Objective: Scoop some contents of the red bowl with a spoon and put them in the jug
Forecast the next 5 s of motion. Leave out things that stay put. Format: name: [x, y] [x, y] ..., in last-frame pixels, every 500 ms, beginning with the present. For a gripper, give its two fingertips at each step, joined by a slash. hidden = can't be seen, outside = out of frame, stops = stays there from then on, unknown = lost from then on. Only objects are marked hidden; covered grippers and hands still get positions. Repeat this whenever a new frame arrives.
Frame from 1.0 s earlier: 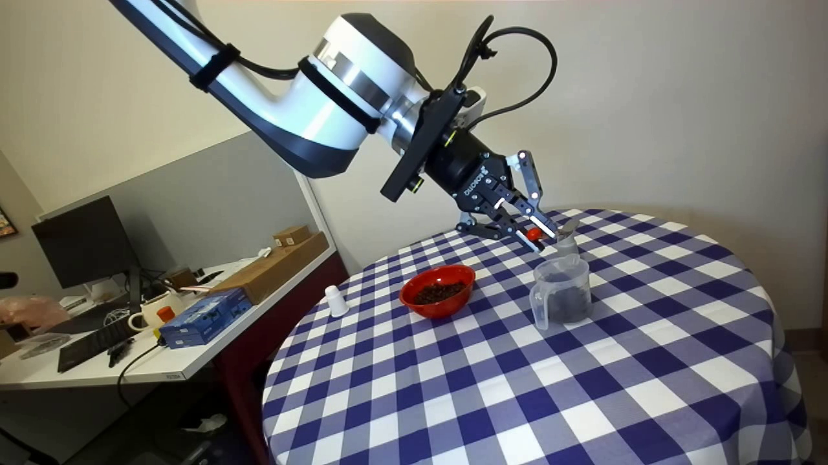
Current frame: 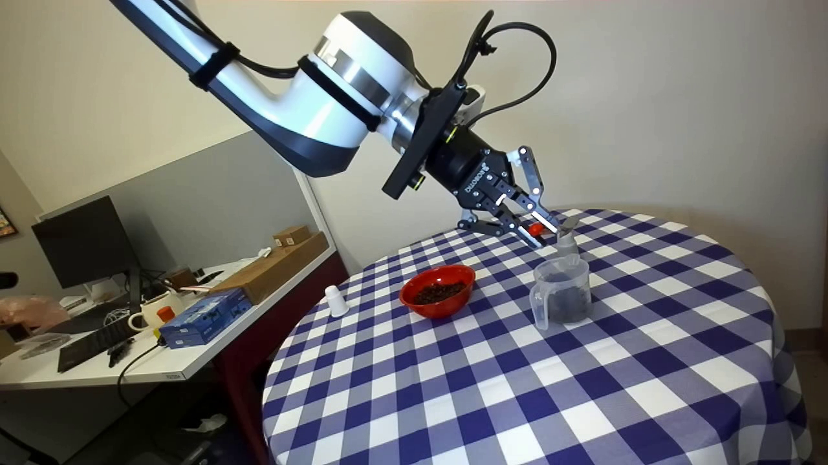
metal spoon with red handle: [554, 227] [554, 225] [547, 219] [508, 209] [446, 216] [433, 220] [432, 237] [430, 261] [429, 281] [428, 292] [428, 294]
gripper: [558, 233]/[547, 244] [558, 231]/[547, 242] [557, 226]/[546, 238] [506, 215]/[497, 224] [440, 225]/[433, 232] [430, 228]/[422, 234] [428, 246]/[420, 252] [426, 271]/[418, 276] [423, 292]/[416, 297] [420, 302]/[412, 307] [422, 304]/[405, 313]

